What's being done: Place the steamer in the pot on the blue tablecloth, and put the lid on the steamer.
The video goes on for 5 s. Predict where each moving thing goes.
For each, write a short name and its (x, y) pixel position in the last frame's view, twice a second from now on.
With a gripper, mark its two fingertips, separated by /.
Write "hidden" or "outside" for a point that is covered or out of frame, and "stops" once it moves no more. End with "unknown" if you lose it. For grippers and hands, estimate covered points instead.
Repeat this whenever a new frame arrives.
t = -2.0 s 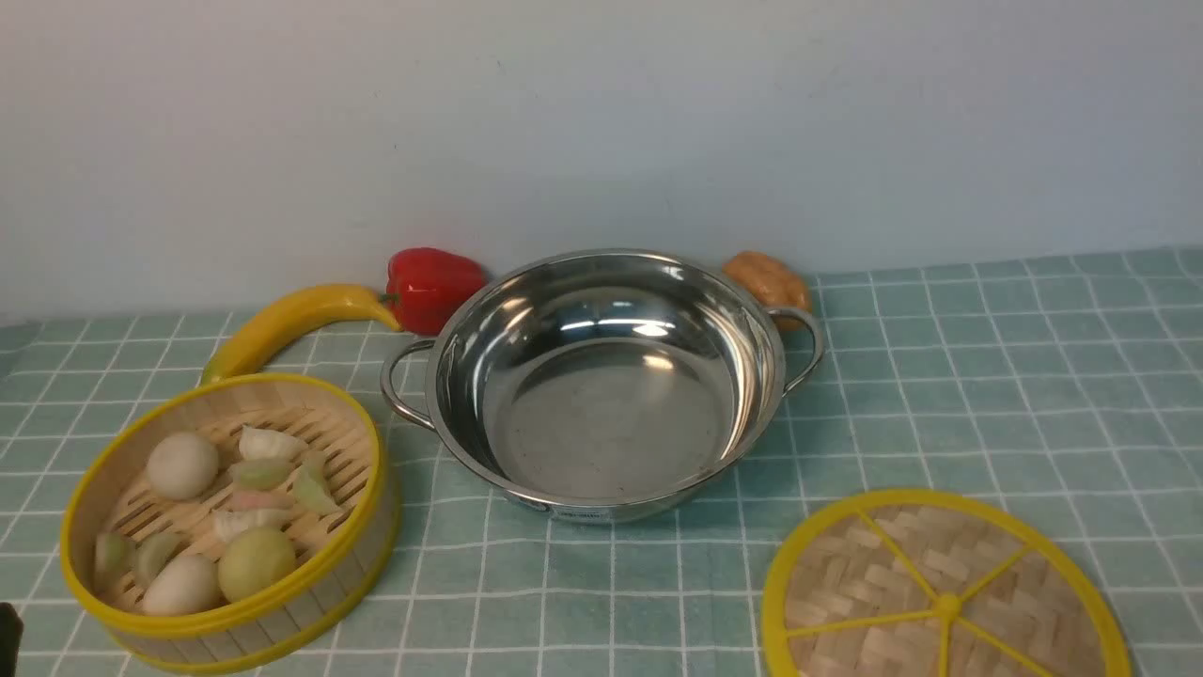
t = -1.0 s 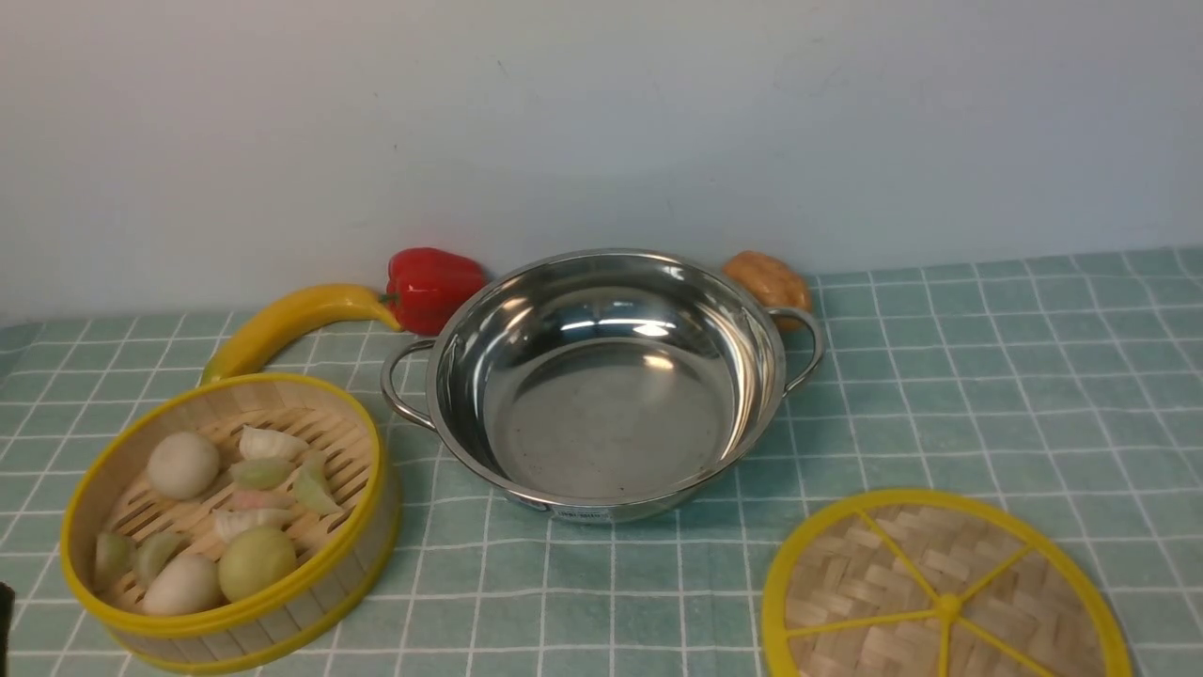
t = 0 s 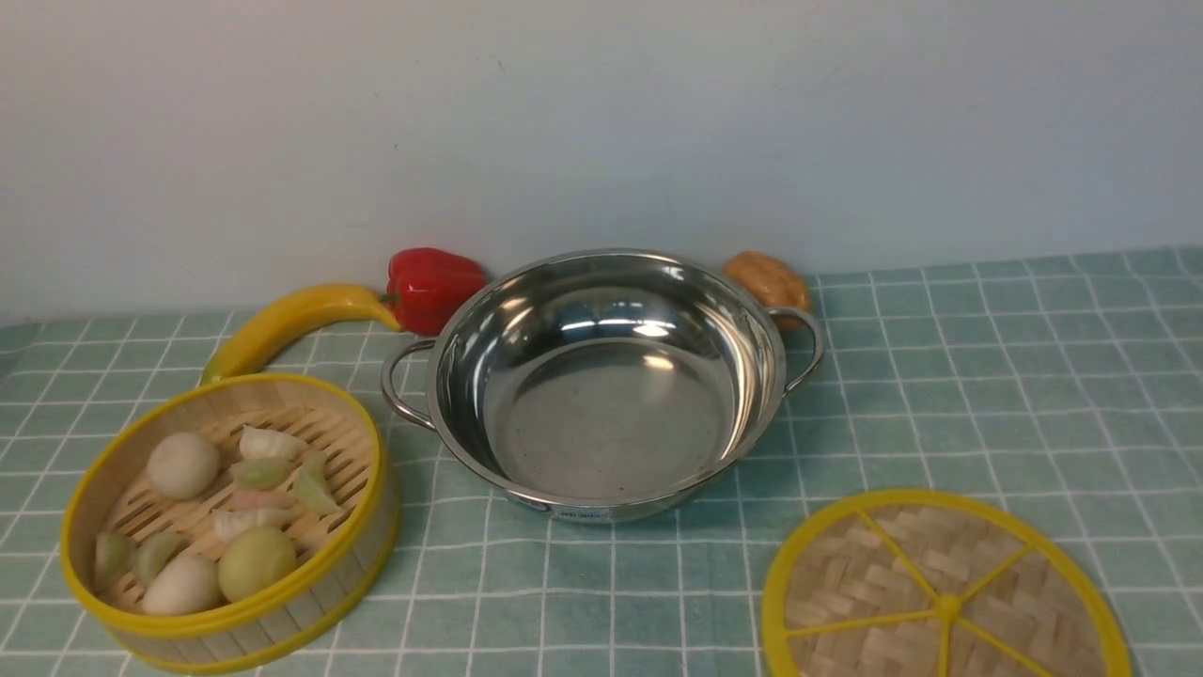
yellow-rimmed bamboo steamer with dumplings: (229, 523) (229, 523) (229, 523) (229, 523) (229, 523) (217, 517) (248, 429) (399, 301) (592, 365) (598, 380) (600, 384)
robot's left gripper: outside outside outside (41, 500)/(84, 489) (41, 507)/(83, 497) (68, 528)/(77, 526) outside (307, 245)/(316, 245) (467, 312)/(475, 313) (480, 334)/(488, 336) (457, 236)/(513, 243)
robot's right gripper: outside outside (1138, 547)/(1180, 548) (1127, 542)/(1168, 544) (1124, 551)/(1165, 554) (1124, 553)/(1165, 555) (1123, 558)/(1165, 561) (1123, 561)/(1164, 564) (1123, 563)/(1164, 566) (1123, 564)/(1164, 566) (1105, 547)/(1145, 552)

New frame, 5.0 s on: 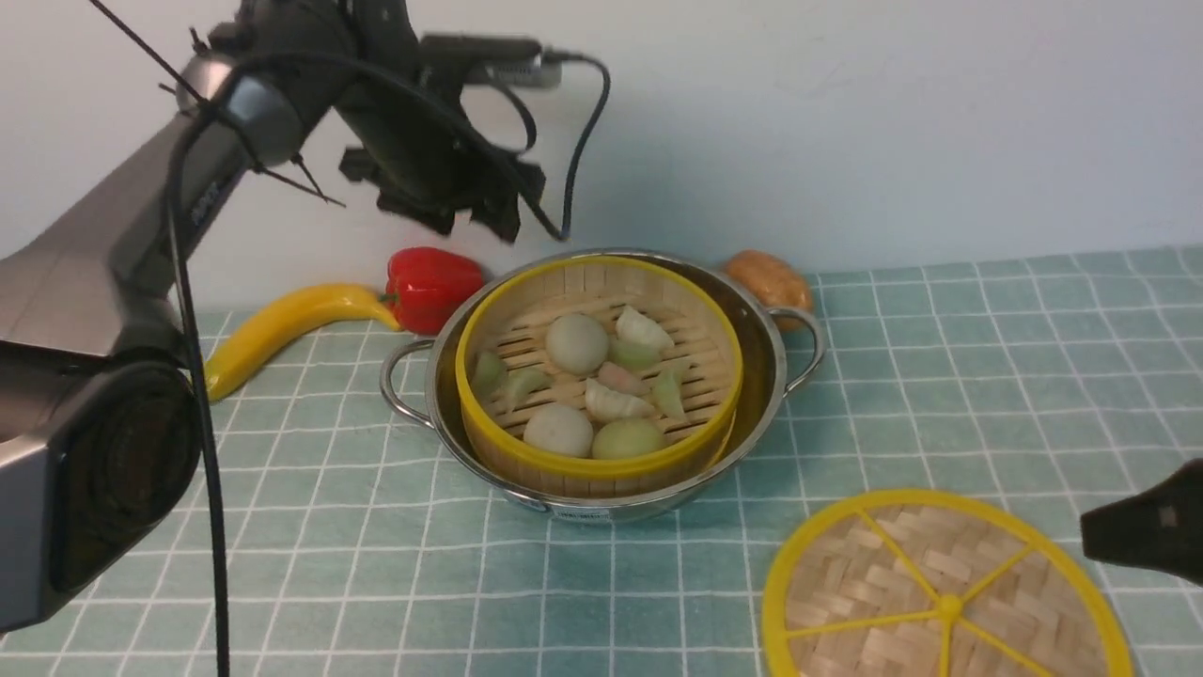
yellow-rimmed woven bamboo lid: (945, 619) (945, 619) (945, 619) (945, 619) (967, 612) (841, 404) (695, 297) (605, 344) (607, 357) (601, 361) (597, 357)
robot's left gripper: (457, 236)/(513, 243) outside outside outside outside outside outside stops
robot's right gripper: (1105, 547)/(1145, 552) (972, 472)/(1002, 472) (977, 542)/(1018, 529) (938, 579)/(975, 566) (940, 618)/(963, 610) (886, 316)/(912, 309) (644, 239)/(665, 234) (607, 302)/(626, 296) (605, 320)/(623, 313) (592, 320)/(610, 312) (587, 311)/(605, 303)

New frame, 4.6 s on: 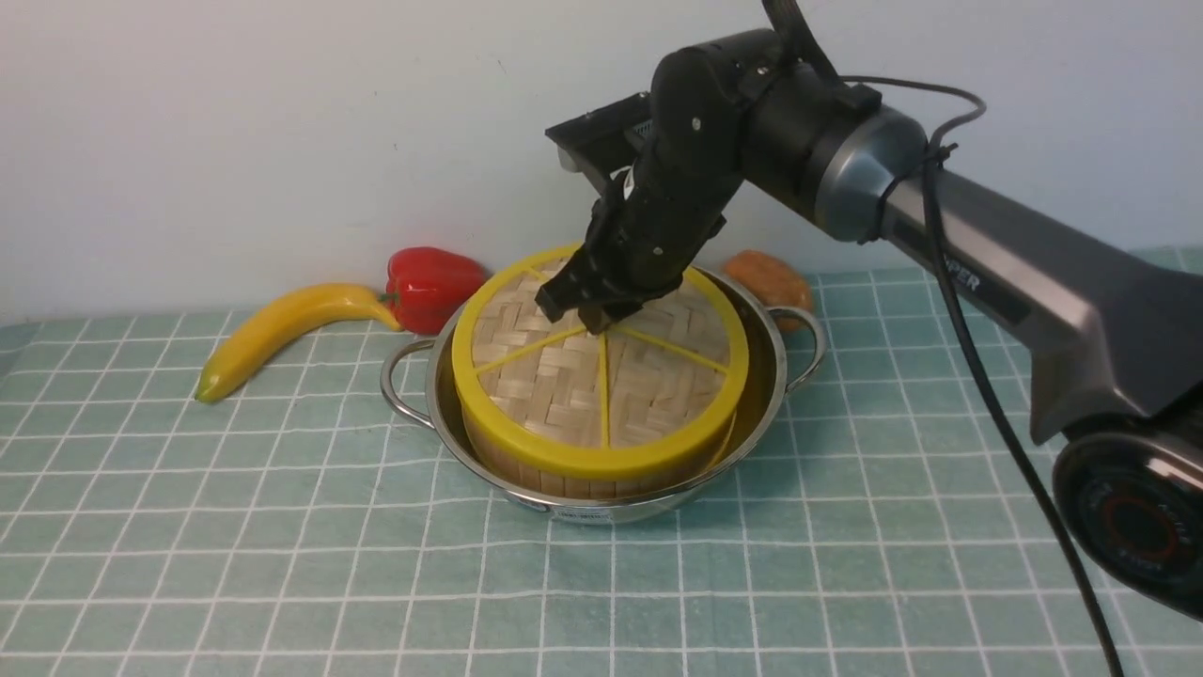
robot's right gripper: (591, 319)/(609, 310) (585, 308)/(603, 300) (588, 305)/(606, 297) (595, 312)/(613, 304) (592, 317)/(610, 309) (590, 319)/(608, 311) (562, 251)/(615, 228) outside (1093, 378)/(1093, 378) (1103, 374)/(1106, 372) outside

